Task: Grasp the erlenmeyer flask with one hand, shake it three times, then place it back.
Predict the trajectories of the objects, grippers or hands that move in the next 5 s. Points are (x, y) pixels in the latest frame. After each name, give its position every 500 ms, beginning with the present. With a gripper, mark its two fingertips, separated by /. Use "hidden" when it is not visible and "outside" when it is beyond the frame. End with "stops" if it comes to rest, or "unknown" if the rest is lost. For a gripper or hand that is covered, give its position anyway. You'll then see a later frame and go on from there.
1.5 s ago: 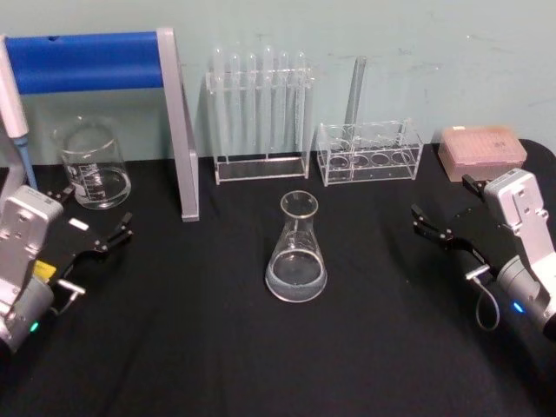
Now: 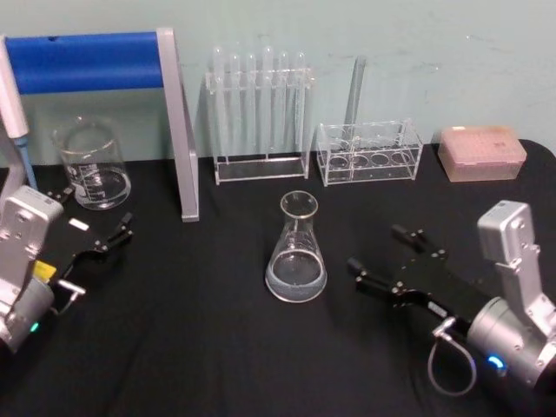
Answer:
glass erlenmeyer flask: (297, 252) (297, 252) (297, 252) (297, 252) (297, 252) (298, 252) (299, 251) (302, 232) (306, 212) (283, 221) (254, 237)
robot's right gripper: (352, 263)/(394, 230) (306, 264)/(346, 229) (284, 244)/(325, 210) (271, 230)/(313, 198) (269, 225)/(311, 194) (273, 221)/(305, 198) (280, 217)/(299, 202) (284, 192)/(304, 178) (290, 172)/(311, 157) (275, 173)/(297, 159) (220, 207)/(241, 189)

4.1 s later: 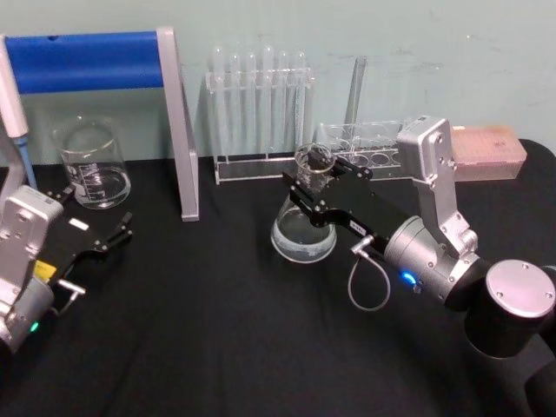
glass erlenmeyer flask: (307, 208) (278, 225) (249, 241) (257, 232) (323, 188) (369, 172) (334, 189) (271, 232) (299, 217) (328, 203) (356, 189)
robot's right gripper: (290, 171)/(311, 157) (264, 179)/(285, 164) (213, 211)/(234, 192) (228, 197)/(250, 180) (312, 146)/(335, 134) (358, 133)/(382, 123) (319, 150)/(342, 138) (250, 194)/(271, 177) (250, 201)/(270, 182) (301, 175)/(322, 159) (339, 153)/(361, 138)

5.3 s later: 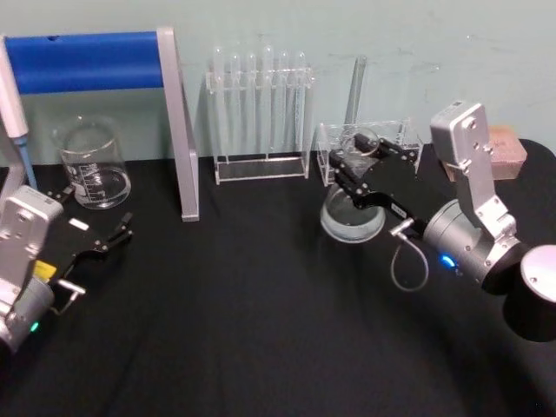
glass erlenmeyer flask: (354, 190) (304, 221) (255, 259) (286, 232) (321, 205) (363, 180) (353, 182) (323, 195) (313, 207) (307, 220) (304, 235)
robot's right gripper: (336, 155)/(357, 140) (276, 187)/(296, 169) (228, 225)/(247, 204) (241, 211)/(260, 191) (313, 160)/(334, 145) (354, 139)/(376, 126) (346, 142)/(368, 129) (305, 156)/(327, 142) (292, 167)/(313, 153) (289, 181)/(310, 168) (288, 199)/(307, 186)

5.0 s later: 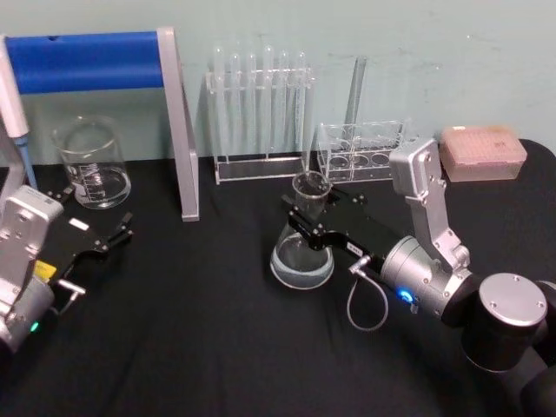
glass erlenmeyer flask: (304, 235) (303, 247) (301, 253) (299, 258) stops
robot's right gripper: (288, 199)/(307, 186) (286, 211)/(305, 198) (283, 220)/(302, 207) (282, 222)/(301, 209) (282, 223)/(301, 209) (273, 230)/(310, 203) (273, 233)/(314, 203) (299, 254)/(339, 221) (352, 253)/(395, 221) (381, 202)/(431, 184) (372, 194)/(423, 175)

